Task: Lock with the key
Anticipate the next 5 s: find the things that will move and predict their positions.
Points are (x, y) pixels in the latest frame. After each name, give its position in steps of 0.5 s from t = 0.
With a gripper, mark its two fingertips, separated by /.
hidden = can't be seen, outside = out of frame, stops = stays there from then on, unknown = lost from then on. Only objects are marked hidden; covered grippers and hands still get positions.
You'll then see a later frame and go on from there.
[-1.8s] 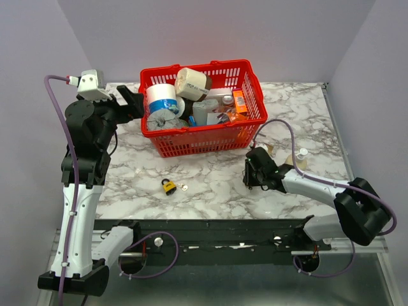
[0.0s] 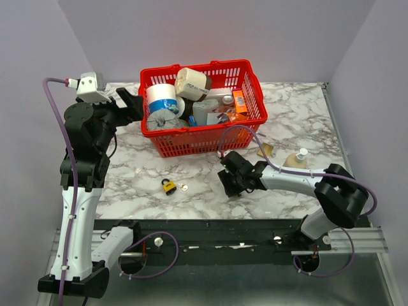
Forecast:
small brass long-shackle padlock: hidden hidden hidden hidden (226, 182) (221, 181) (215, 183) (213, 189) (212, 190) (211, 188) (211, 185)
robot's left gripper: (115, 99)/(140, 96) (115, 100)/(140, 96) (115, 100)/(140, 96) (115, 100)/(140, 97) (126, 102)/(151, 104) (163, 134)/(176, 147) (187, 163)/(189, 182) (200, 173)/(200, 190) (203, 180)/(202, 193) (205, 182)/(205, 188) (206, 181)/(206, 186)
robot's right gripper: (226, 192)/(236, 187) (231, 196)/(241, 191) (229, 193)/(238, 189) (230, 194)/(237, 190) (229, 193)/(234, 189) (223, 184)/(225, 178) (222, 188)/(222, 180) (221, 197)/(221, 189) (219, 197)/(219, 189) (219, 194)/(219, 186) (218, 193)/(218, 186)

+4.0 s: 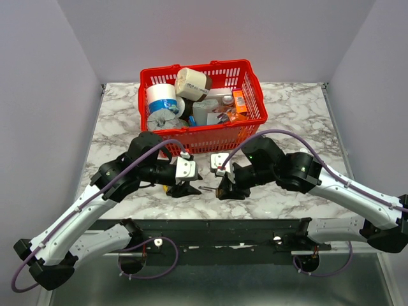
small brass long-shackle padlock: (212, 190) (211, 188) (211, 185) (213, 182) (215, 177) (221, 171) (222, 169) (222, 171) (223, 172) (225, 173) (222, 173)
small silver key: hidden hidden hidden (224, 184) (228, 179) (236, 173) hidden hidden hidden hidden hidden
robot's left gripper: (203, 180)/(202, 193) (205, 182)/(205, 188) (206, 181)/(206, 186) (206, 183)/(206, 183) (207, 177)/(207, 177) (213, 170)/(213, 170) (213, 169)/(213, 169) (216, 171)/(216, 171) (220, 172)/(220, 172) (223, 174)/(223, 174) (219, 170)/(219, 170)
robot's right gripper: (219, 197)/(219, 189) (219, 194)/(219, 186) (218, 193)/(218, 186) (219, 201)/(220, 174) (230, 198)/(230, 170) (227, 183)/(226, 166) (223, 177)/(223, 173) (223, 180)/(223, 176) (224, 183)/(224, 179) (225, 184)/(225, 180) (223, 183)/(223, 172)

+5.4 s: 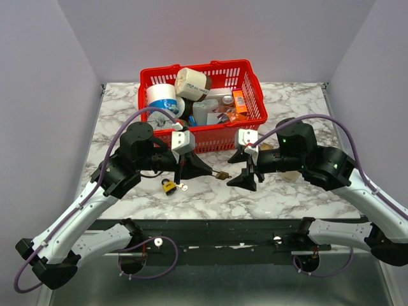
small brass long-shackle padlock: (219, 173) (219, 174) (218, 175) (217, 171) (221, 143) (221, 128) (220, 127) (218, 130) (217, 132) stops
small silver key: (229, 177) (229, 178) hidden hidden hidden hidden hidden hidden hidden (221, 143) (221, 143)
robot's left gripper: (213, 172)/(213, 172) (213, 172)/(213, 172) (213, 173)/(213, 173) (212, 166)/(212, 168) (197, 134)/(208, 140) (207, 127)/(218, 128) (212, 123)/(221, 121) (215, 125)/(221, 123) (216, 126)/(220, 125) stops
robot's right gripper: (227, 183)/(228, 162) (226, 185)/(226, 169) (223, 185)/(223, 173) (220, 175)/(220, 175) (224, 146)/(224, 146) (223, 133)/(223, 133) (220, 133)/(220, 133) (219, 135)/(219, 135) (215, 140)/(222, 133) (221, 145)/(225, 139) (219, 145)/(220, 143)

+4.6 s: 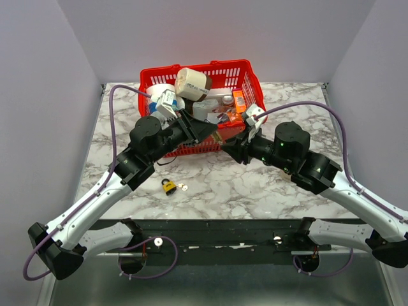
small brass long-shackle padlock: (215, 133) (215, 133) (215, 133) (207, 122) (198, 154) (197, 192) (198, 194) (198, 192) stops
small silver key: (221, 143) (221, 143) (221, 142) (219, 143) (227, 158) (233, 162) (233, 166) (233, 169) (232, 169) (227, 179) (216, 194)
robot's left gripper: (214, 126)/(217, 125) (215, 126)/(218, 125) (214, 126)/(218, 125) (205, 116)/(209, 114) (198, 154)/(202, 155) (199, 190)/(204, 191) (198, 192)/(202, 192) (197, 188)/(201, 188) (192, 186)/(208, 185) (192, 171)/(211, 173) (170, 146)/(188, 143)
robot's right gripper: (221, 146)/(225, 141) (219, 144)/(221, 142) (220, 142)/(220, 142) (219, 146)/(219, 146) (229, 161)/(229, 161) (233, 166)/(233, 166) (233, 169)/(233, 169) (233, 173)/(233, 173) (232, 173)/(232, 173) (226, 185)/(226, 185) (216, 197)/(216, 197)

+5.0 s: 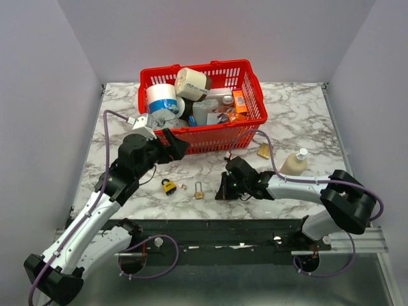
robot's left gripper: (171, 146)/(189, 144) (164, 144)/(181, 138) (162, 144)/(178, 138) (161, 145)/(178, 139) (160, 141)/(178, 139) (161, 135)/(179, 134) (159, 133)/(177, 132) stops
robot's right gripper: (216, 197)/(216, 197) (212, 197)/(212, 197) (206, 195)/(212, 196) (208, 188)/(218, 189) (239, 166)/(255, 156) (288, 102)/(305, 96) (283, 112)/(290, 111) (271, 132)/(278, 130) (264, 135)/(270, 131) (261, 136)/(266, 133) (260, 134)/(266, 131)

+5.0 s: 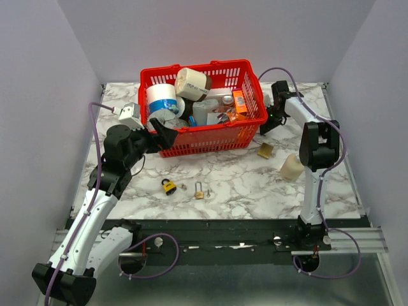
large brass padlock: (265, 148) (265, 148) (265, 148) (266, 147) (269, 144) (271, 144) (271, 144) (272, 143) (272, 144) (272, 144) (279, 131)
robot's right gripper: (260, 134)/(266, 131) (259, 135)/(266, 132) (263, 137)/(266, 135) (268, 135)/(268, 135) (282, 137)/(283, 136) (268, 139)/(283, 136) (263, 148)/(281, 146) (263, 146)/(281, 145) (263, 147)/(277, 147) (265, 148)/(279, 146) (273, 131)/(288, 126)

